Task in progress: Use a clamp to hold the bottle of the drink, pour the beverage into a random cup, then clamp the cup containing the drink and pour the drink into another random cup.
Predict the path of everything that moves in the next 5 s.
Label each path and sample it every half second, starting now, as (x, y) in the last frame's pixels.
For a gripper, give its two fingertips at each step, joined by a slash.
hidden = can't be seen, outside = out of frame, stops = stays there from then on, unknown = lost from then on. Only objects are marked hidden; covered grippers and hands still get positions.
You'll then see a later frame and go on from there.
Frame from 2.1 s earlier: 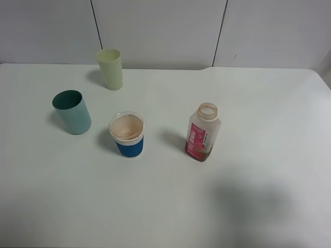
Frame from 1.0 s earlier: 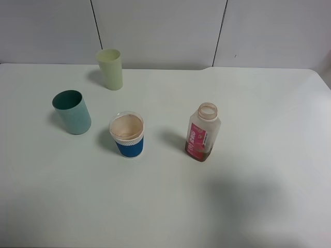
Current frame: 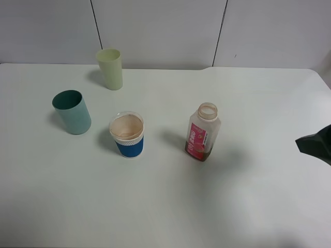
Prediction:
black robot gripper: (296, 141)/(302, 137) (290, 138)/(296, 134) (280, 137)/(287, 133) (258, 141)/(267, 136) (237, 145)/(246, 139) (220, 151)/(230, 144) (219, 166)/(233, 157) (217, 167)/(239, 151) (216, 167)/(245, 146) (213, 159)/(245, 130) (201, 163)/(232, 133)

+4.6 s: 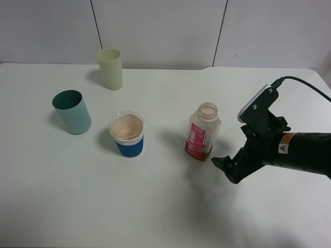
clear drink bottle with pink label: (202, 133) (202, 133) (202, 133) (202, 133) (203, 132) (206, 128) (207, 126) (209, 117) (212, 111) (201, 94) (191, 78)
black robot gripper: (212, 160)/(243, 130) (199, 164)/(229, 134) (188, 166)/(219, 137) (186, 160)/(218, 133) (187, 153)/(217, 130) (195, 142)/(218, 128) (198, 137)/(219, 125) (200, 127)/(222, 117) (201, 121)/(223, 111) (191, 107)/(213, 97) (181, 93)/(202, 84)

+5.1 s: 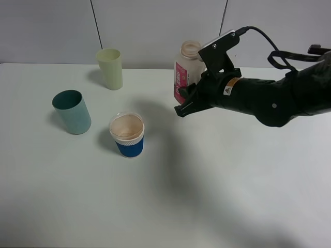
clear drink bottle with pink label: (188, 74) (174, 65) (168, 76) (167, 74) (170, 80) (167, 85) (161, 89) (161, 92) (160, 92) (158, 93) (157, 94)
black robot gripper: (179, 90)/(200, 81) (167, 84)/(187, 73) (166, 95)/(184, 80) (170, 92)/(184, 75) (175, 94)/(185, 78) (174, 97)/(181, 80) (168, 100)/(174, 82) (169, 102)/(172, 83) (167, 103)/(170, 84) (165, 104)/(167, 84) (164, 104)/(166, 85)

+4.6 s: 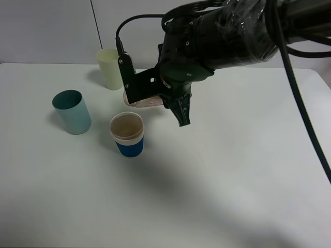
clear drink bottle with pink label: (158, 93) (157, 94) (156, 94) (156, 93) (156, 94) (153, 92) (149, 93) (147, 92) (145, 90) stops
black robot gripper: (165, 104)/(167, 84) (163, 104)/(166, 85) (162, 105)/(164, 85) (163, 103)/(164, 83) (163, 104)/(163, 84) (161, 102)/(160, 82) (157, 102)/(155, 82) (155, 100)/(152, 81) (154, 98)/(150, 79) stops

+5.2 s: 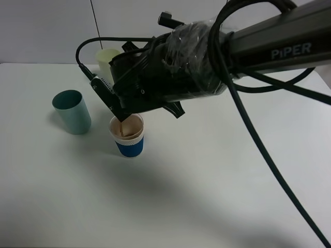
clear drink bottle with pink label: (145, 88) (145, 87) (144, 86) (145, 85) (145, 84) (142, 83) (138, 80) (133, 77) (131, 75) (132, 76) (138, 85)
black robot gripper: (155, 95)/(148, 77) (155, 93)/(148, 76) (155, 92)/(147, 75) (155, 91)/(146, 74) (156, 89)/(146, 73) (153, 86)/(142, 71) (149, 81)/(136, 69) (144, 73)/(128, 66) (142, 70)/(124, 65) (142, 72)/(125, 66) (145, 90)/(140, 76)

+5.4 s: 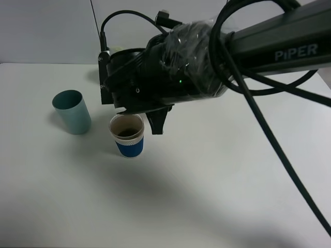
clear drink bottle with pink label: (143, 93) (153, 85) (150, 85) (156, 90) (163, 89) (171, 87) (175, 85) (174, 86) (176, 86) (180, 86) (183, 86)
black robot gripper: (148, 105)/(152, 85) (152, 98)/(163, 81) (148, 97)/(163, 83) (151, 102)/(169, 89) (159, 101)/(176, 88) (166, 99)/(184, 88) (169, 98)/(189, 87) (167, 98)/(187, 87) (168, 97)/(188, 87) (171, 97)/(192, 87) (173, 96)/(194, 87)

